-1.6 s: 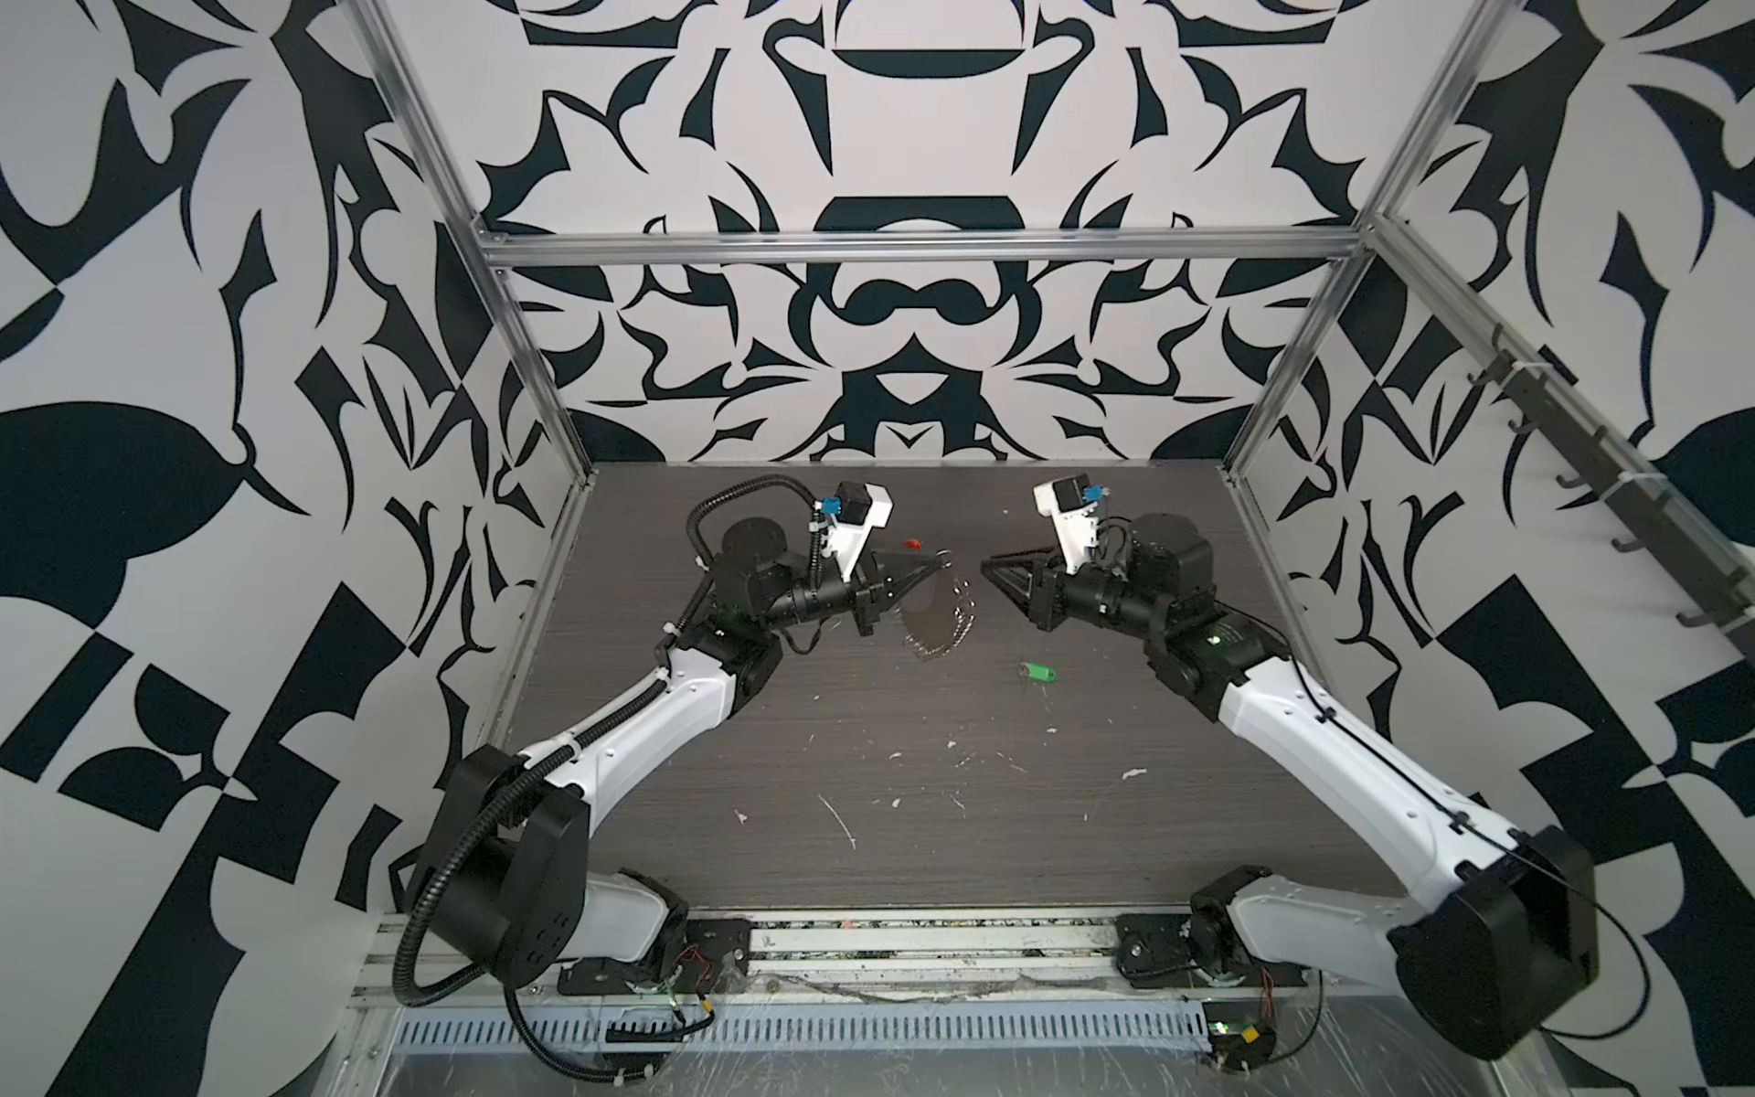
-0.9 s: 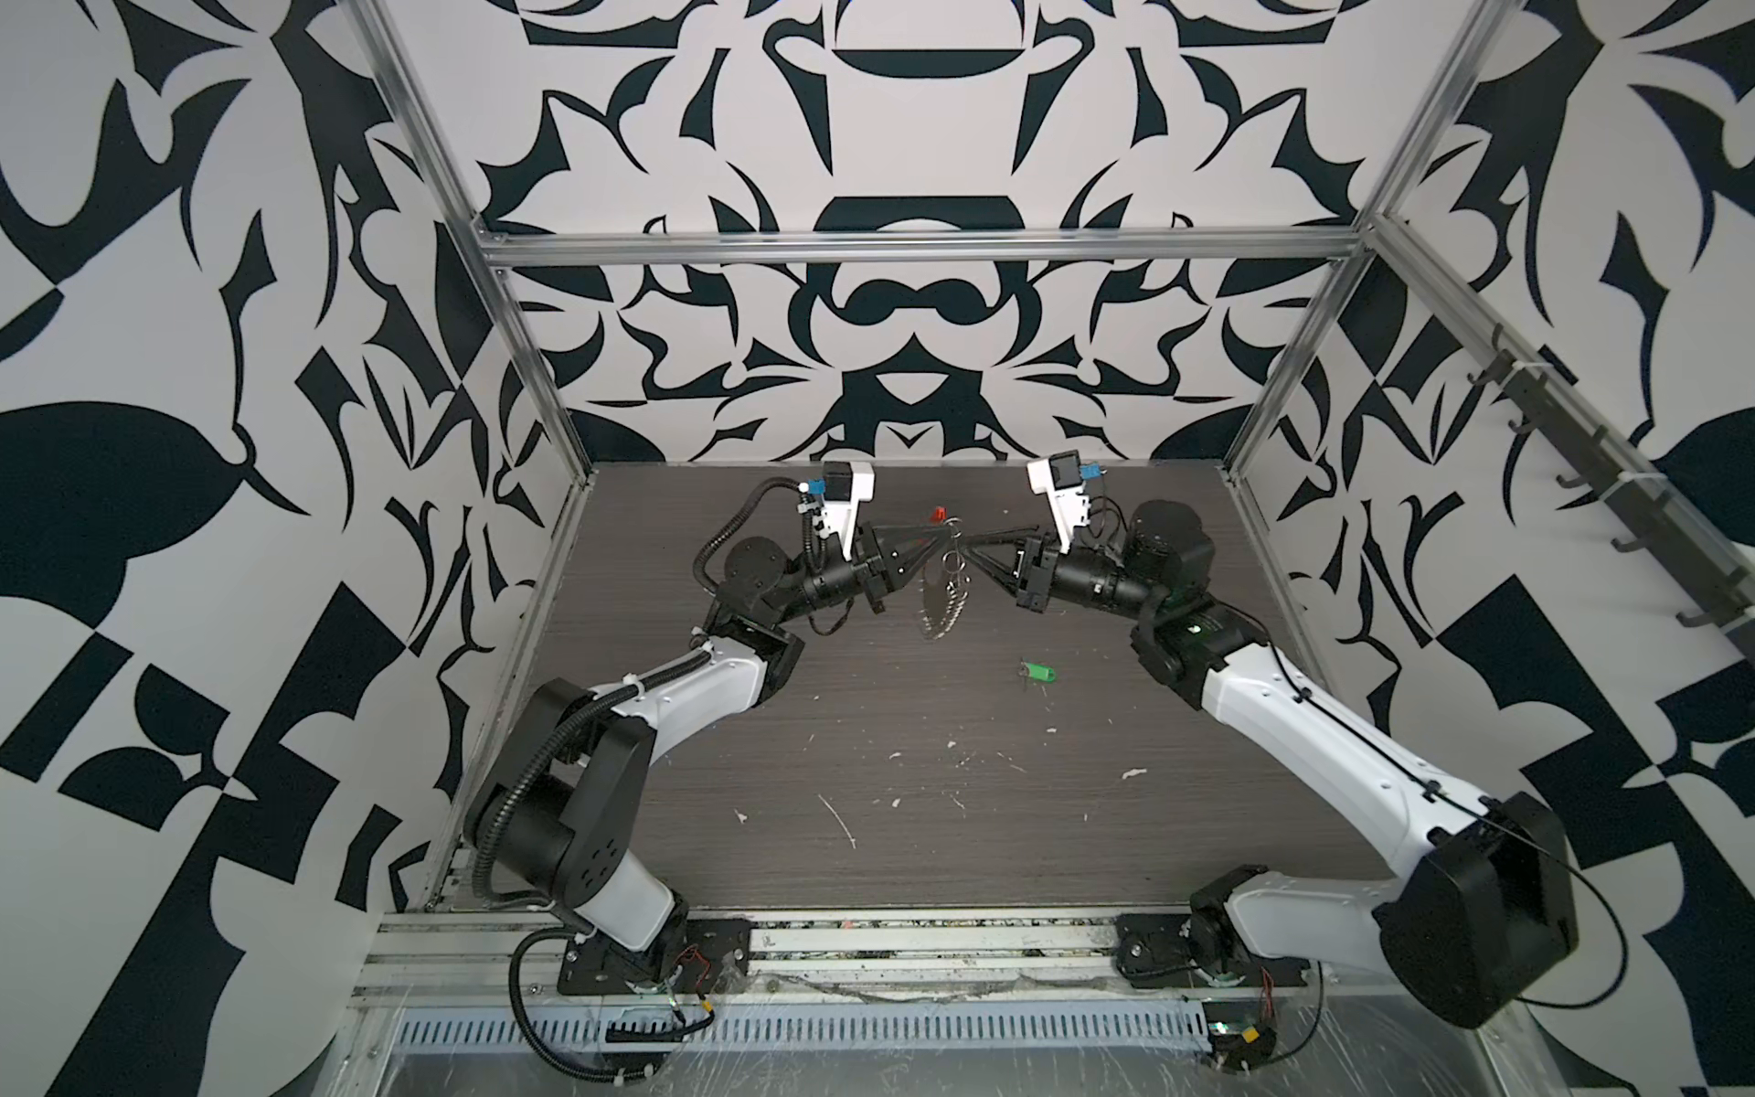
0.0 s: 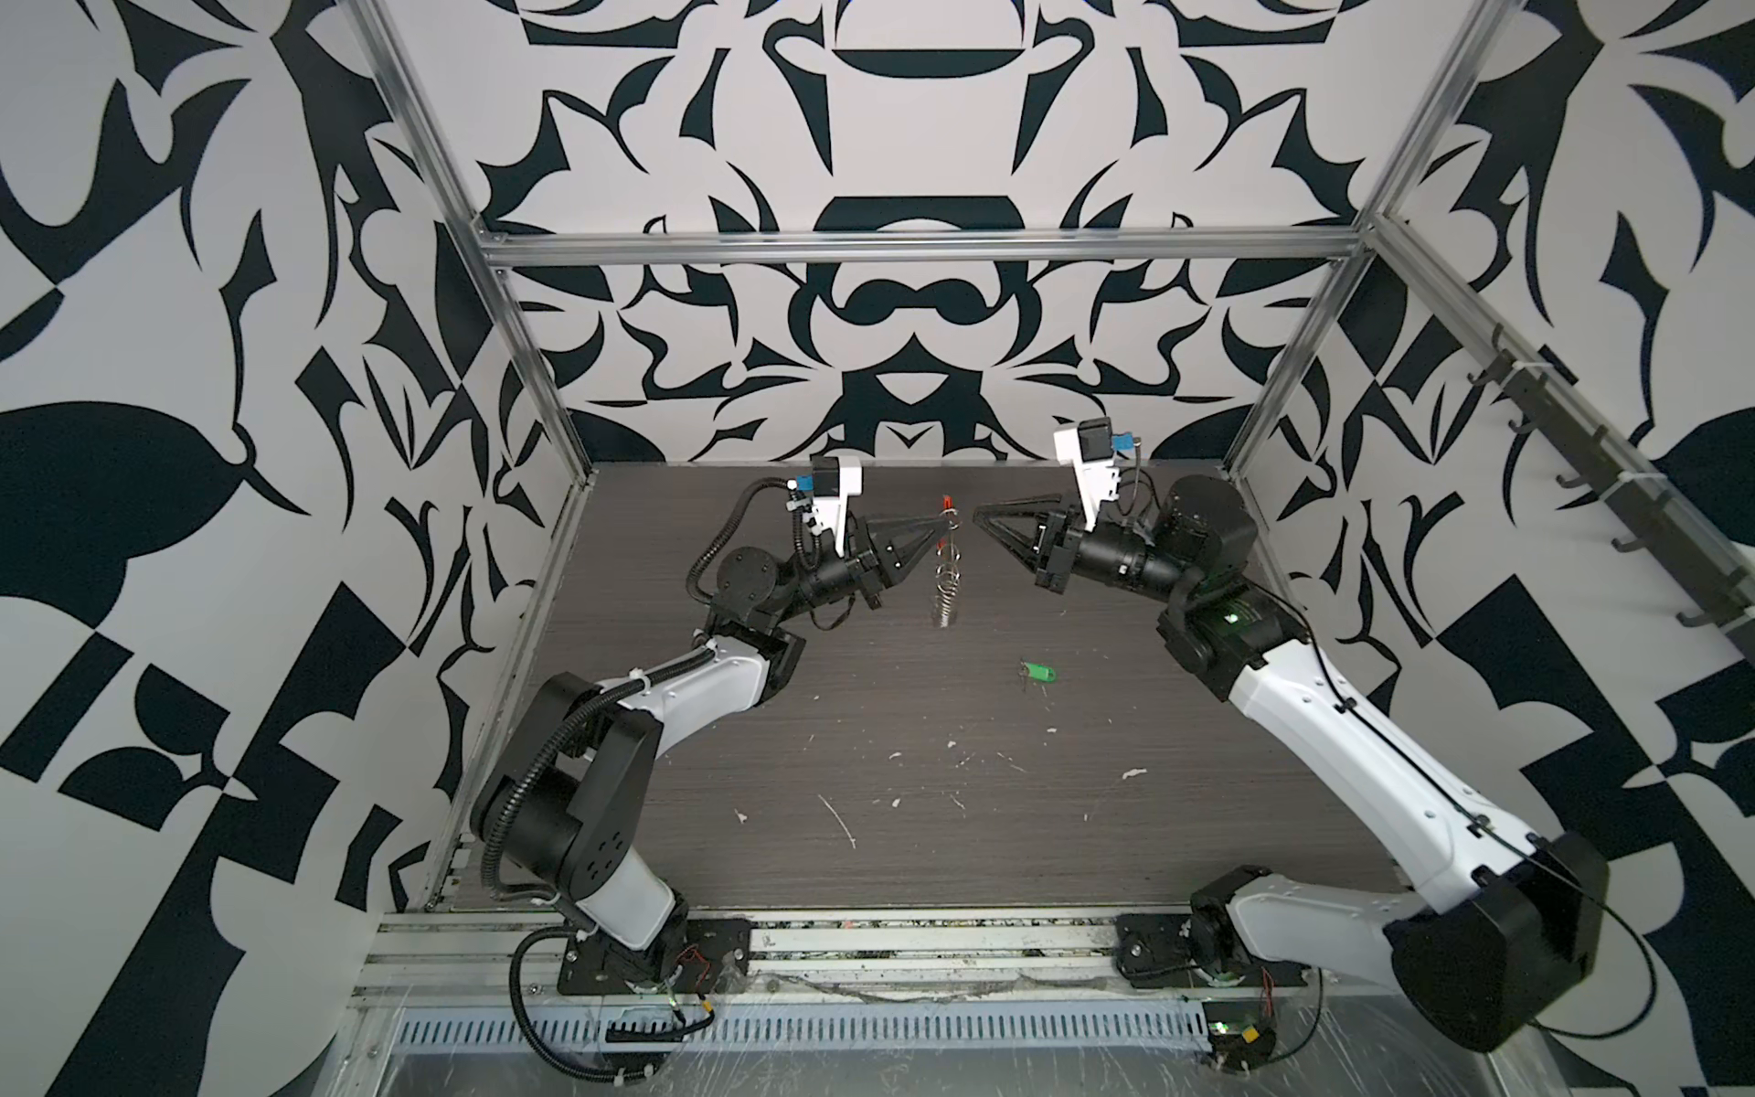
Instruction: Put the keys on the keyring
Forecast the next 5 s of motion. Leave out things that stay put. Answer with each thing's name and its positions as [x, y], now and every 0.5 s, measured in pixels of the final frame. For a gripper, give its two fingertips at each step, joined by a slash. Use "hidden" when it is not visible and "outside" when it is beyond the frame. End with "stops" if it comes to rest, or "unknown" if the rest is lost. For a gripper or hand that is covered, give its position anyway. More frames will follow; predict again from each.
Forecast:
metal keyring holder: [949, 573] [949, 577] [949, 581] [949, 570] [947, 570] [945, 570] [941, 562] [946, 565] [941, 557] [956, 541] [949, 527]
red-headed key: [949, 507] [947, 517] [946, 527] [965, 521] [961, 525] [957, 530] [949, 521] [930, 513] [943, 502] [957, 478] [928, 476]
robot's right gripper: [977, 513]/[978, 511] [962, 516]/[963, 515] [955, 517]/[956, 516] [979, 504]/[983, 498] [957, 513]/[961, 509] [956, 513]/[957, 511] [953, 508]/[953, 508] [953, 496]/[953, 496] [955, 491]/[955, 491] [956, 487]/[956, 487] [935, 480]/[935, 480]

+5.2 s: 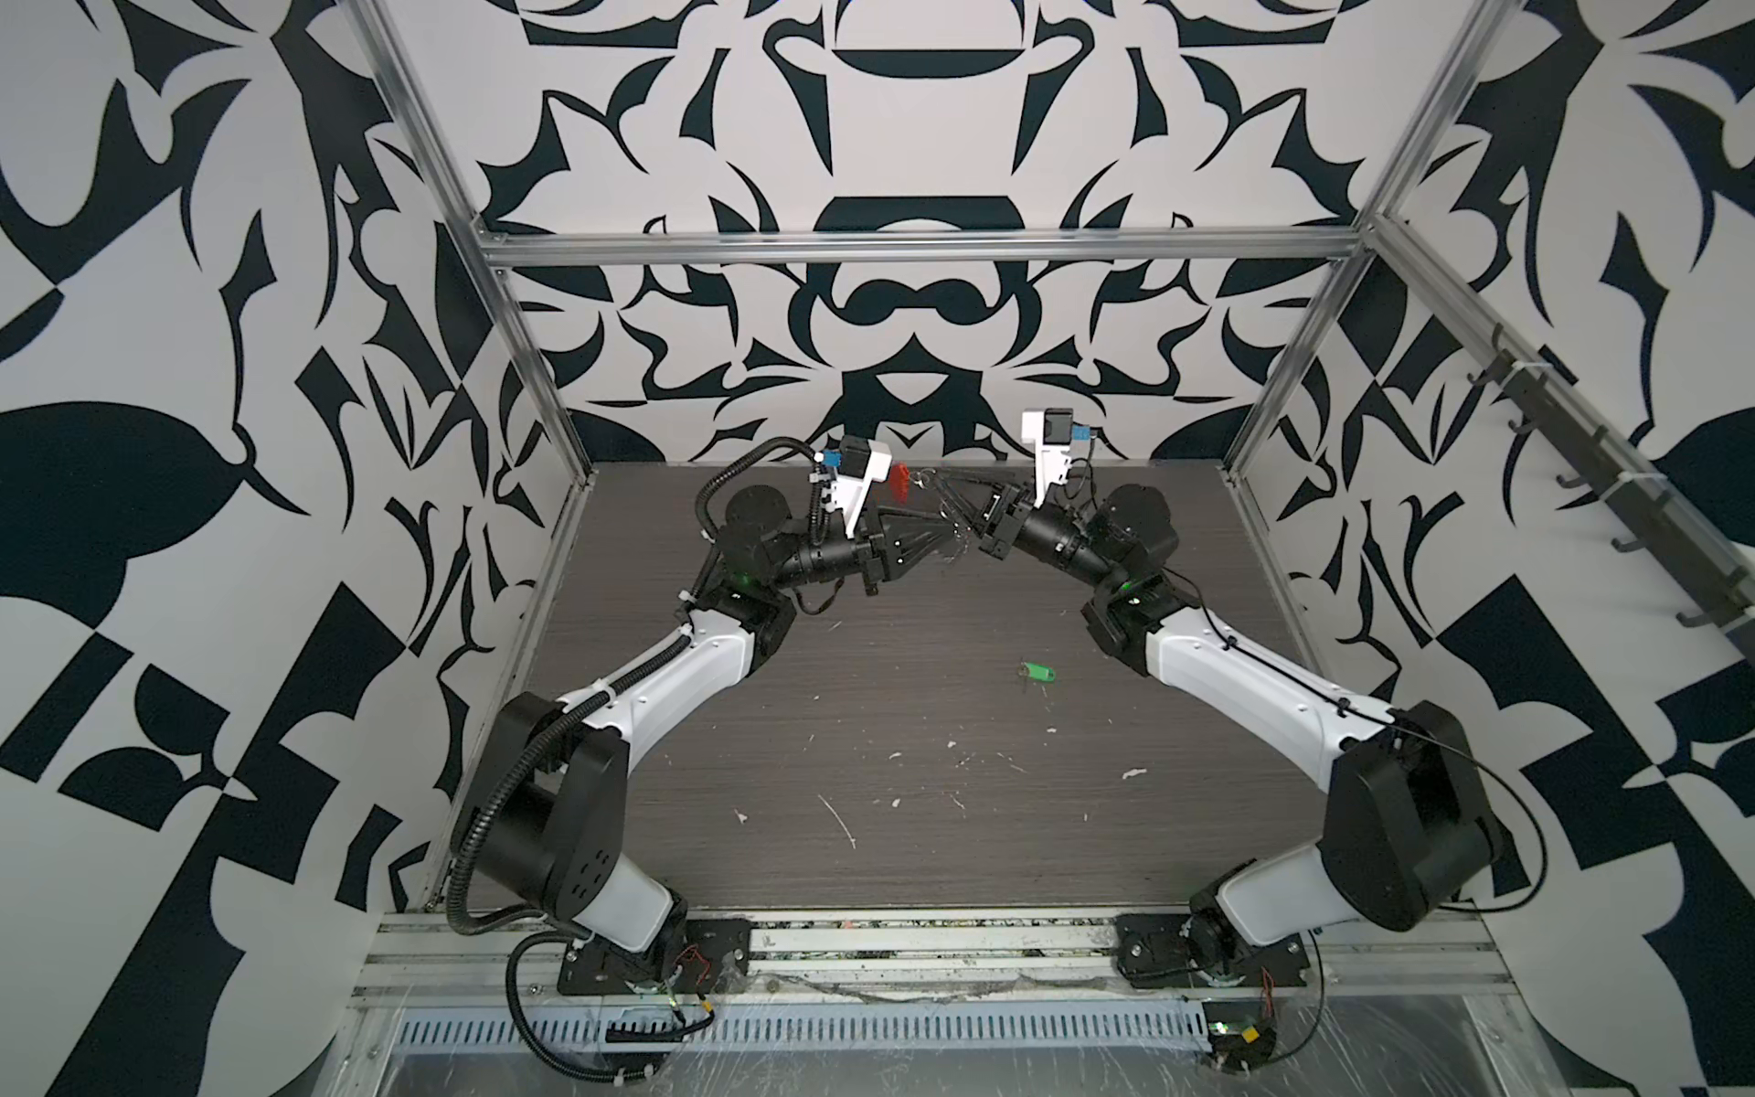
metal keyring holder: [941, 521] [938, 524] [913, 549] [908, 553] [910, 556] [906, 548] [899, 543] [911, 559] [917, 579] [914, 606] [921, 612]
red-headed key: [905, 480] [899, 483] [934, 519] [949, 524] [919, 521] [919, 510] [936, 513] [915, 527] [893, 548] [874, 579] [897, 578]
robot's left gripper: [948, 519]/[951, 526] [948, 519]/[951, 526] [878, 487]/[883, 495] [890, 480]/[894, 487] [894, 479]/[896, 486] [903, 486]/[905, 492] [906, 490]/[906, 490] [912, 504]/[912, 504] [925, 530]/[925, 530] [916, 553]/[916, 553] [914, 554]/[914, 554]
robot's right gripper: [937, 476]/[937, 476] [937, 475]/[937, 475] [930, 487]/[930, 487] [926, 494]/[926, 494] [921, 490]/[921, 490] [915, 489]/[915, 489] [916, 487]/[916, 487] [943, 508]/[947, 504] [951, 532]/[955, 528] [941, 547]/[944, 544] [920, 568]/[922, 565]

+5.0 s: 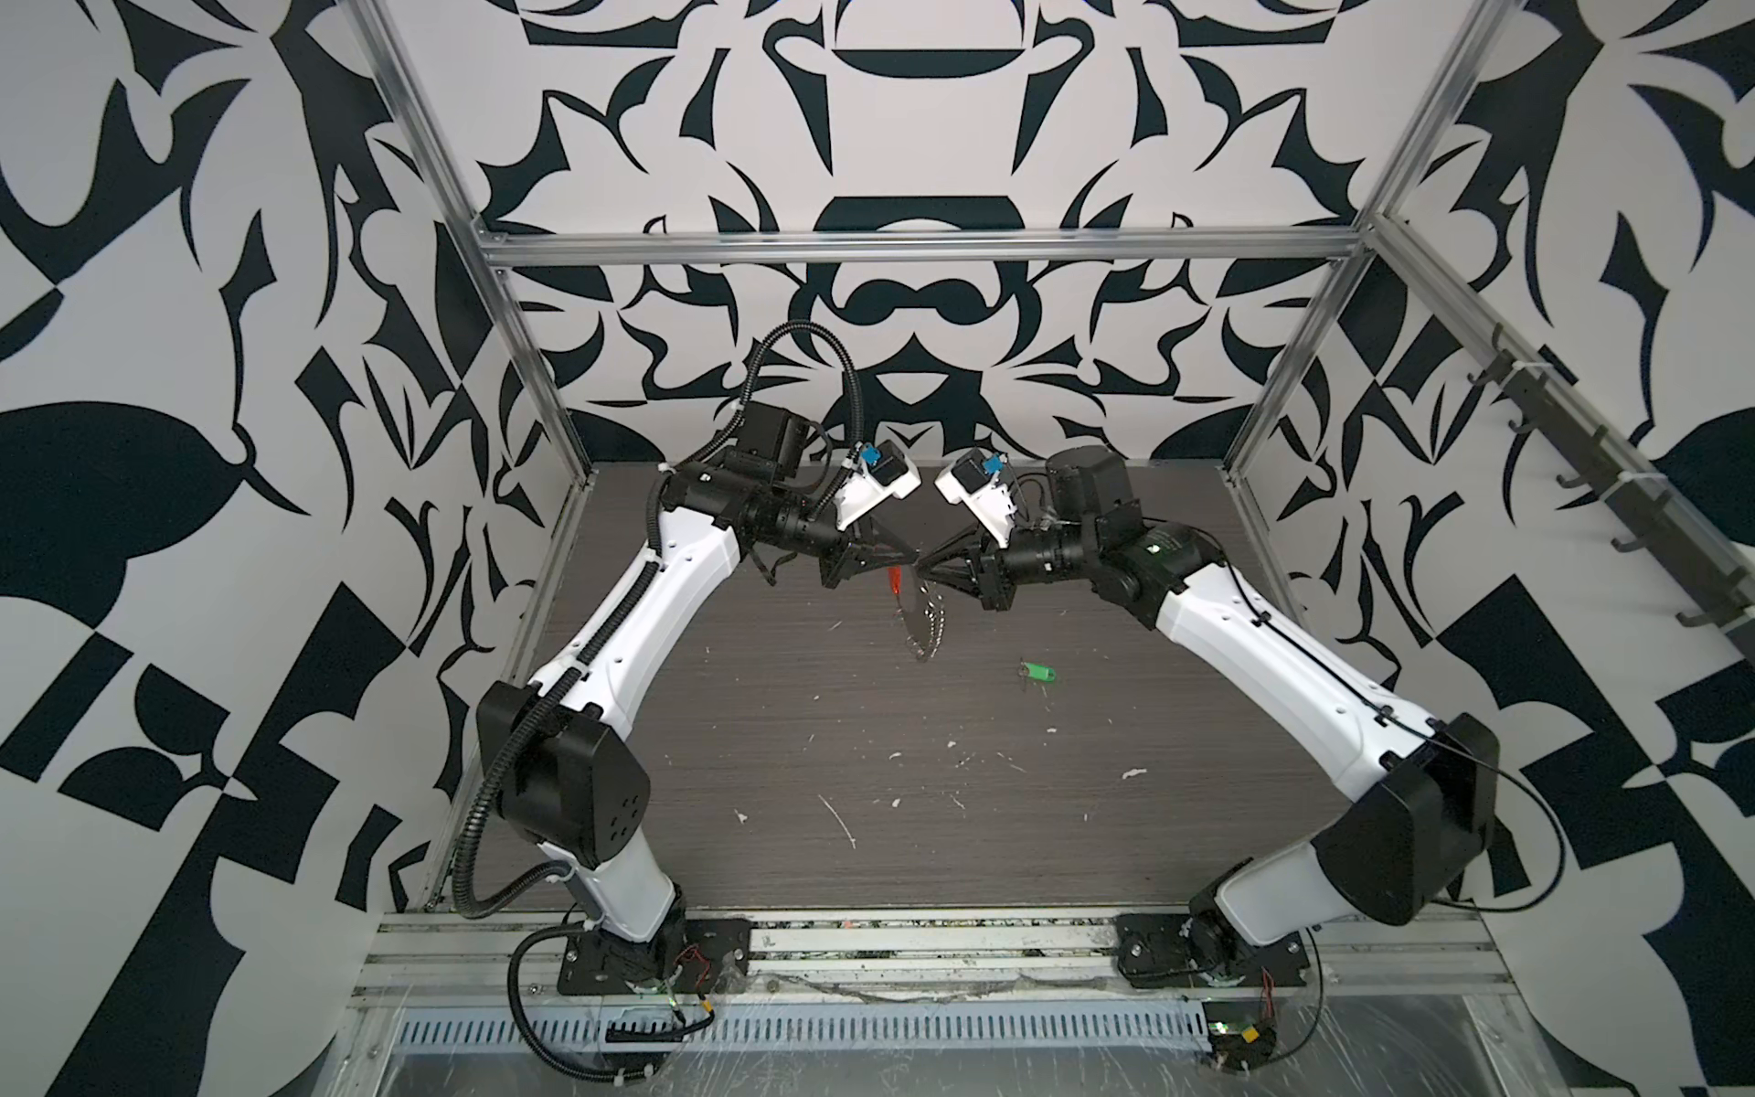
metal keyring holder: [921, 612] [916, 612] [908, 612] [914, 609] [916, 609] [907, 607] [896, 600] [898, 559] [895, 550] [891, 561] [884, 560]
red-headed key: [897, 579] [908, 573] [913, 568] [911, 572] [906, 575] [922, 578] [912, 552] [906, 496] [903, 486] [905, 497] [901, 500]
robot's left gripper: [914, 554]/[914, 554] [914, 554]/[914, 554] [914, 557]/[914, 557] [914, 557]/[914, 557] [916, 555]/[916, 555] [915, 552]/[915, 552] [904, 534]/[910, 546] [890, 503]/[896, 511] [890, 497]/[895, 505] stops
robot's right gripper: [920, 568]/[922, 564] [921, 565]/[923, 561] [918, 563]/[919, 561] [923, 560]/[928, 551] [918, 563]/[922, 557] [915, 560]/[915, 560] [908, 557]/[908, 557] [909, 497]/[909, 497] [904, 496]/[904, 496] [898, 509]/[898, 509] [894, 517]/[895, 517]

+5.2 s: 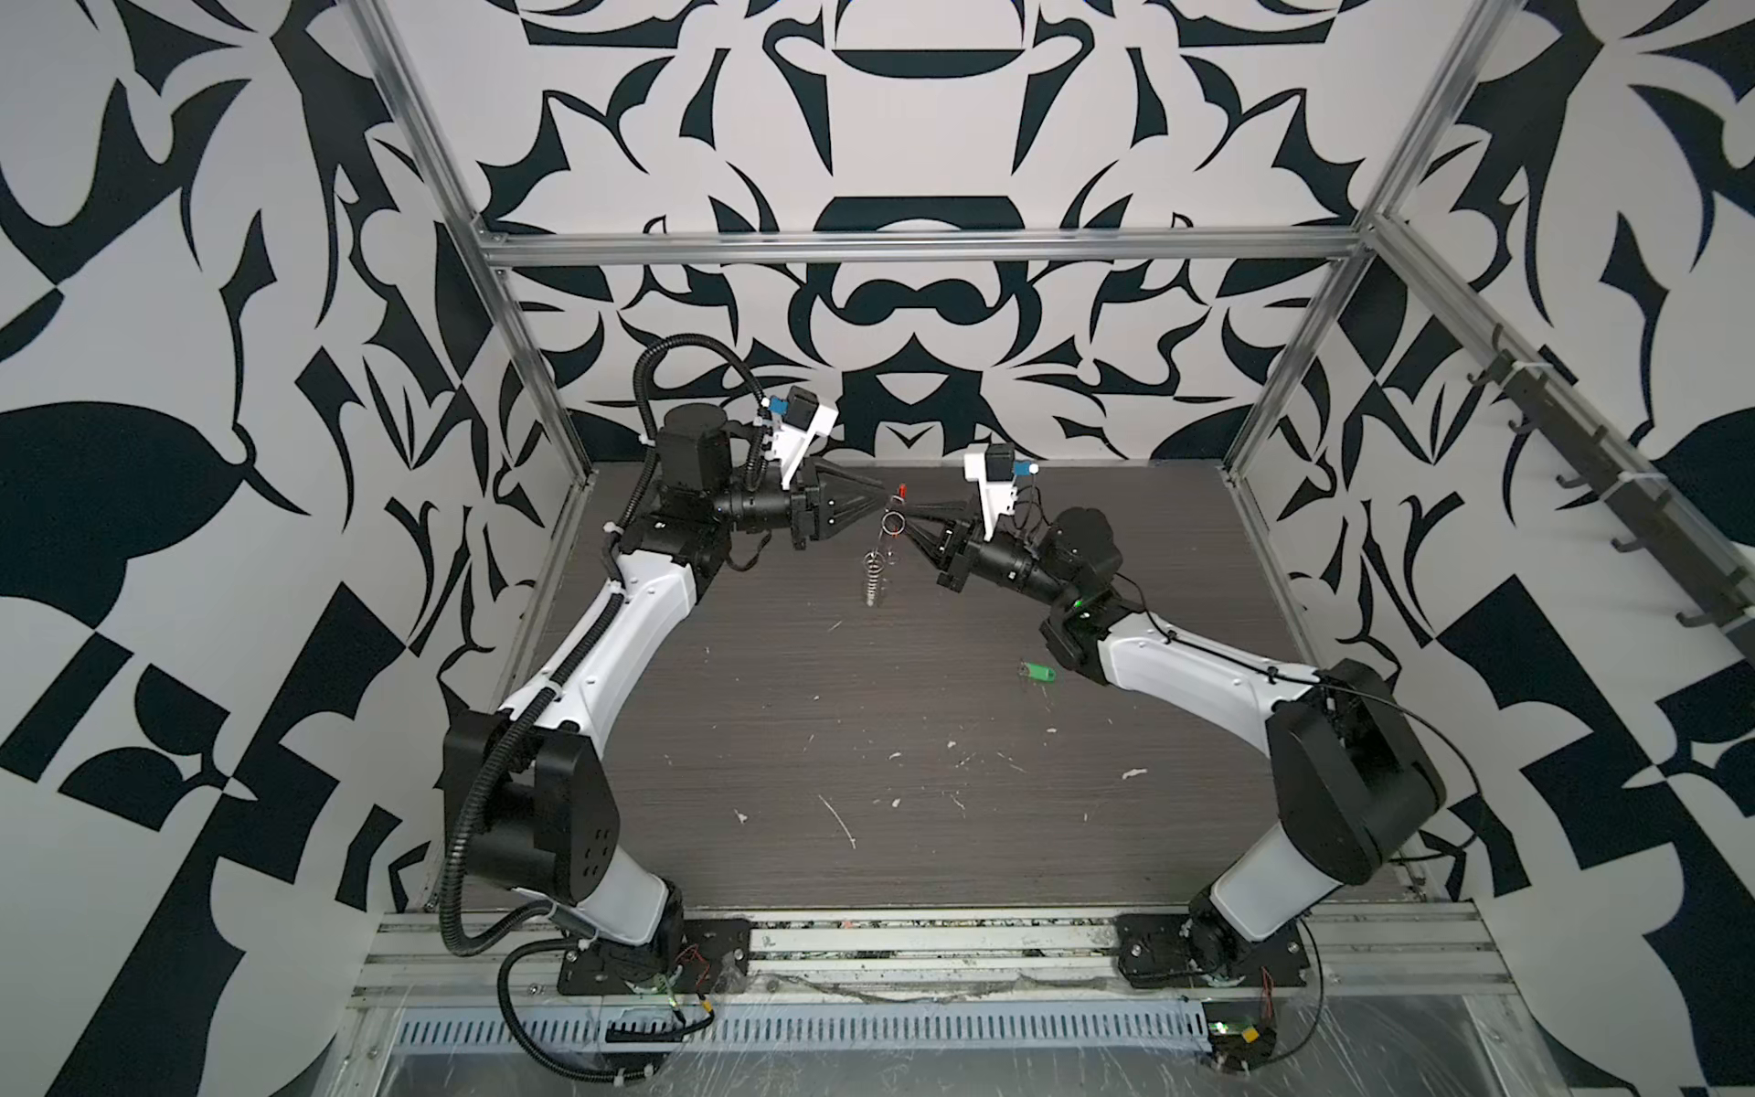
metal keyring holder: [880, 557] [880, 559] [878, 562] [877, 564] [885, 583] [887, 608] [886, 626] [886, 628] [882, 628] [886, 614] [886, 589]
red-headed key: [899, 496] [897, 502] [895, 506] [892, 511] [901, 534] [882, 567] [868, 591] [891, 596] [895, 594] [906, 568] [923, 572]
robot's left gripper: [882, 489]/[885, 497] [885, 496]/[885, 497] [886, 497]/[887, 501] [886, 499]/[886, 499] [887, 527]/[887, 527] [900, 569]/[900, 569] [898, 578]/[898, 578] [901, 575]/[901, 575] [899, 572]/[899, 572] [897, 560]/[900, 570] [858, 515]/[868, 529]
robot's right gripper: [893, 512]/[893, 512] [890, 511]/[890, 511] [888, 510]/[888, 510] [886, 511]/[886, 511] [931, 538]/[943, 525] [927, 569]/[933, 559] [912, 582]/[917, 572] [903, 583]/[908, 573] [901, 578]/[901, 578] [900, 570]/[900, 570] [900, 534]/[900, 534]

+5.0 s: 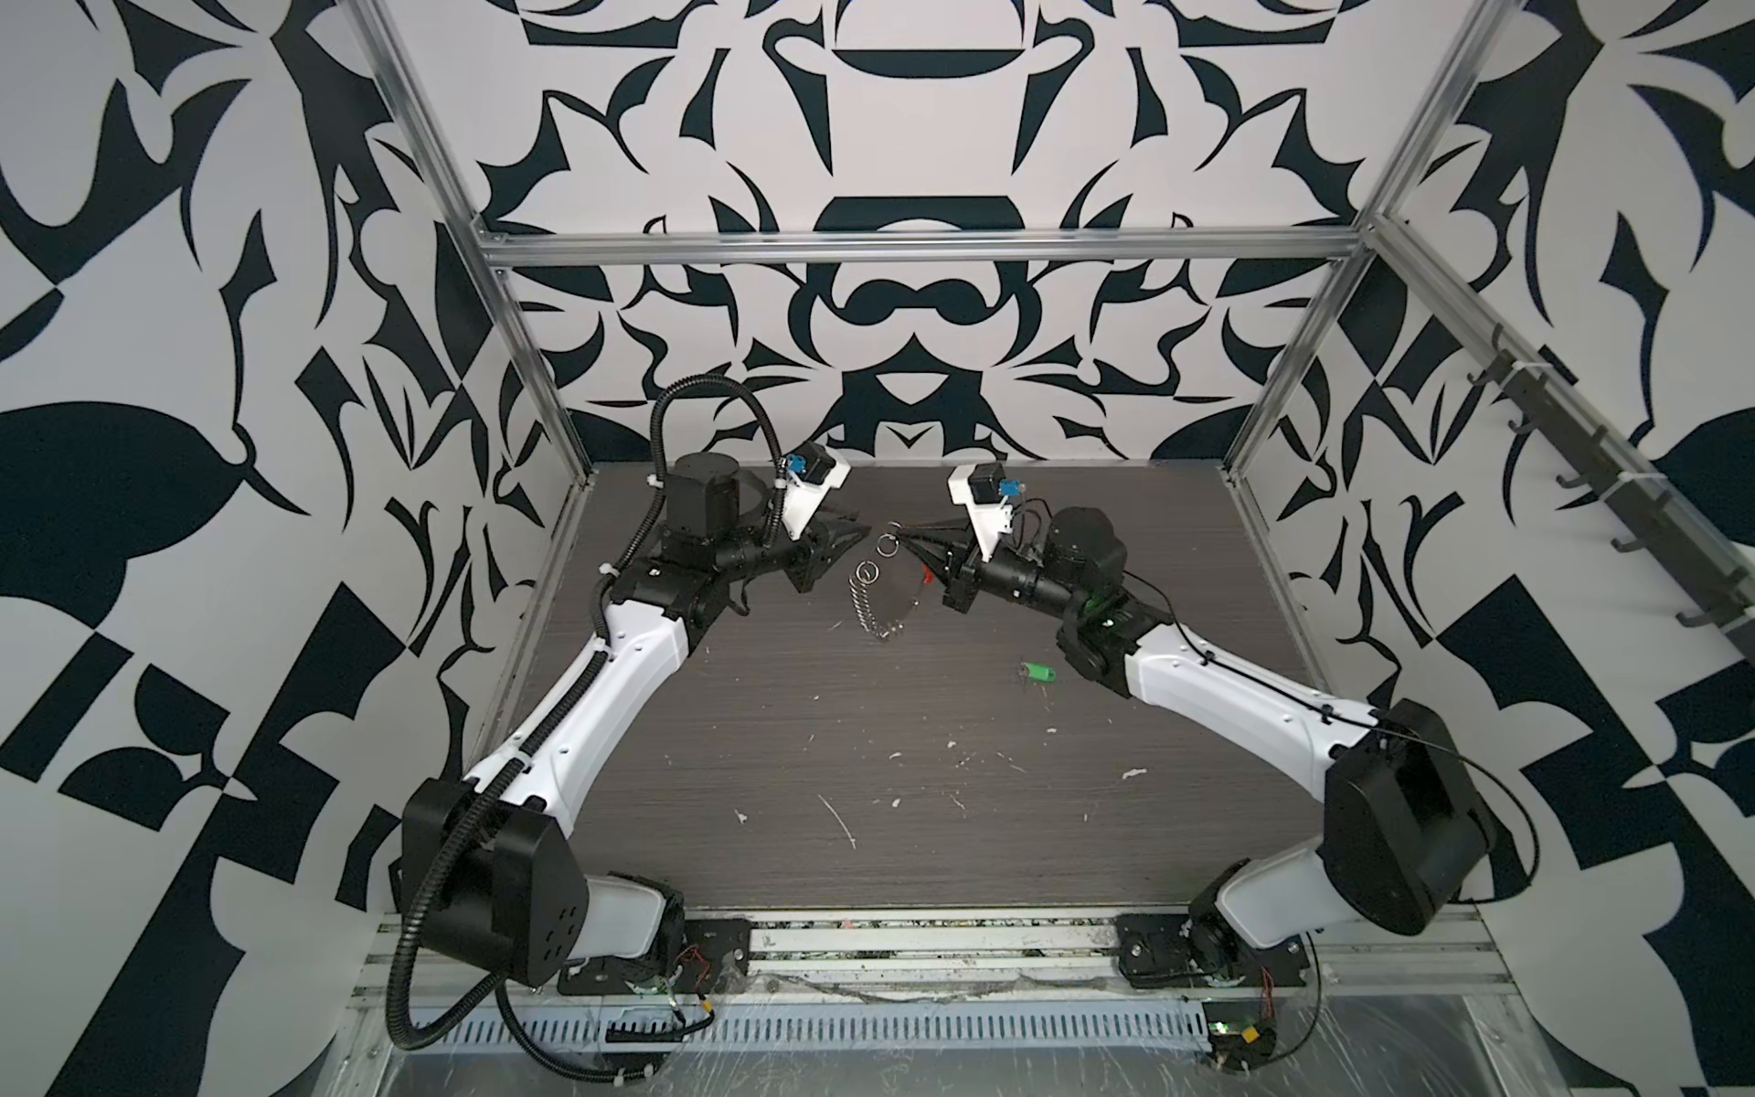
metal keyring holder: [886, 587] [909, 564] [867, 562] [880, 578] [884, 578] [870, 569] stops
red-headed key: [924, 573] [919, 505] [883, 526] hidden hidden [904, 555] [900, 522] [897, 488] [897, 494] stops
robot's left gripper: [859, 514]/[869, 527] [892, 517]/[900, 529] [866, 499]/[882, 516] [846, 475]/[858, 491] [855, 486]/[864, 501] [861, 498]/[867, 510] stops
robot's right gripper: [900, 532]/[900, 532] [899, 504]/[899, 504] [897, 503]/[897, 503] [891, 518]/[891, 518] [888, 522]/[888, 522] [889, 515]/[889, 515] [884, 497]/[884, 497] stops

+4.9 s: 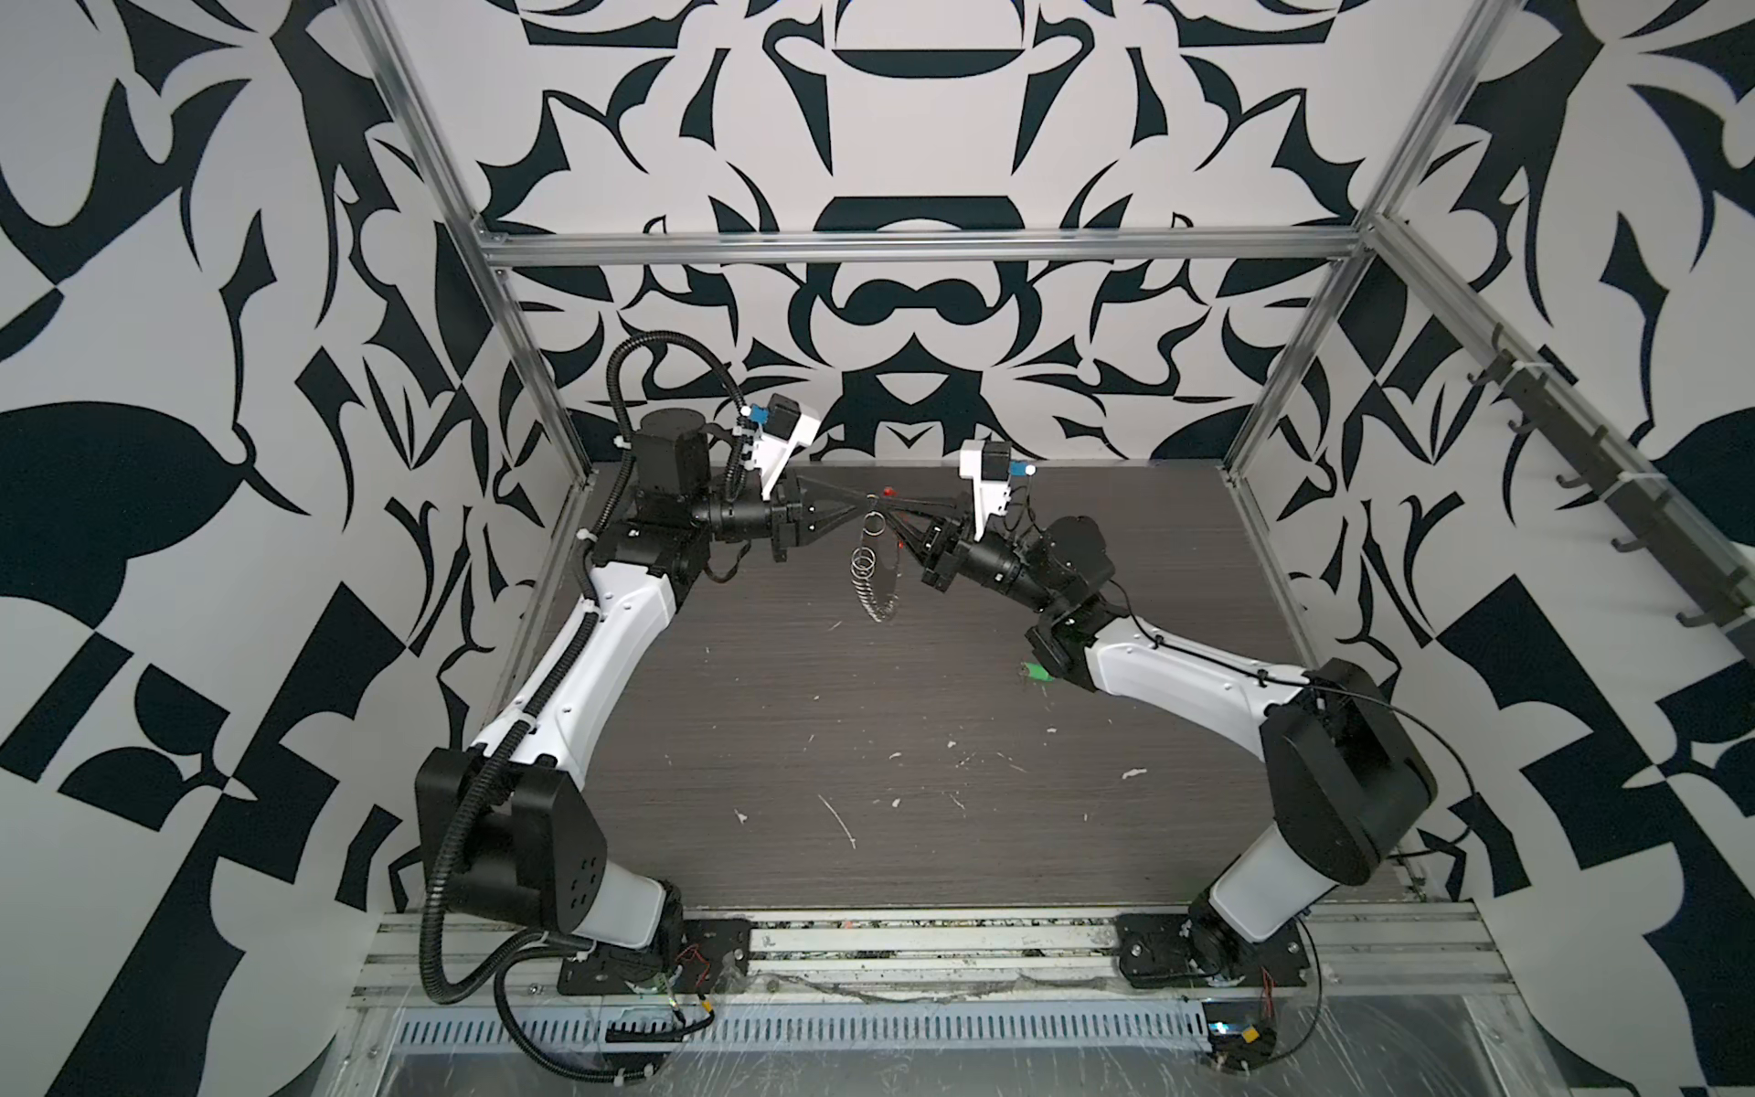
metal keyring holder: [875, 562] [869, 565] [877, 570] [893, 586] [889, 596] [883, 593] [869, 583] [872, 573] stops
red-headed key: [888, 496] [875, 524] [877, 526] [865, 549] [857, 563] [870, 556] [880, 538] [875, 529] [869, 532] [859, 535] [848, 538]
robot's left gripper: [867, 503]/[867, 503] [866, 502]/[866, 502] [872, 514]/[872, 514] [872, 526]/[872, 526] [877, 537]/[877, 537] [877, 534]/[877, 534] [863, 504]/[866, 510] stops
robot's right gripper: [879, 504]/[879, 504] [888, 504]/[891, 499] [937, 513]/[945, 505] [896, 538]/[901, 528] [885, 540]/[889, 531] [882, 535]/[882, 535] [881, 531]/[881, 531] [884, 515]/[884, 515] stops

